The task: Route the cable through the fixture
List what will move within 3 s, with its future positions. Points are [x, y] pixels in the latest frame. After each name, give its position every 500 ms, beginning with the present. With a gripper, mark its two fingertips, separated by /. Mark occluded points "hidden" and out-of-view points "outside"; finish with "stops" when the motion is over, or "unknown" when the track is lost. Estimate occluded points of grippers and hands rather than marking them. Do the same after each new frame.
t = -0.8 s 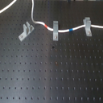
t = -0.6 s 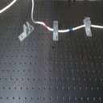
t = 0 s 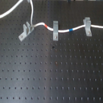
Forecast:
white cable with colored bands: [47, 27] [48, 24] [49, 24] [49, 23] [49, 22] [49, 23] [48, 24]
robot gripper: [28, 2]/[30, 2] [29, 19]/[31, 19] [27, 21]/[29, 20] [26, 23]/[28, 22] [25, 23]/[27, 23] [24, 23]/[26, 23] [22, 22]/[24, 23]

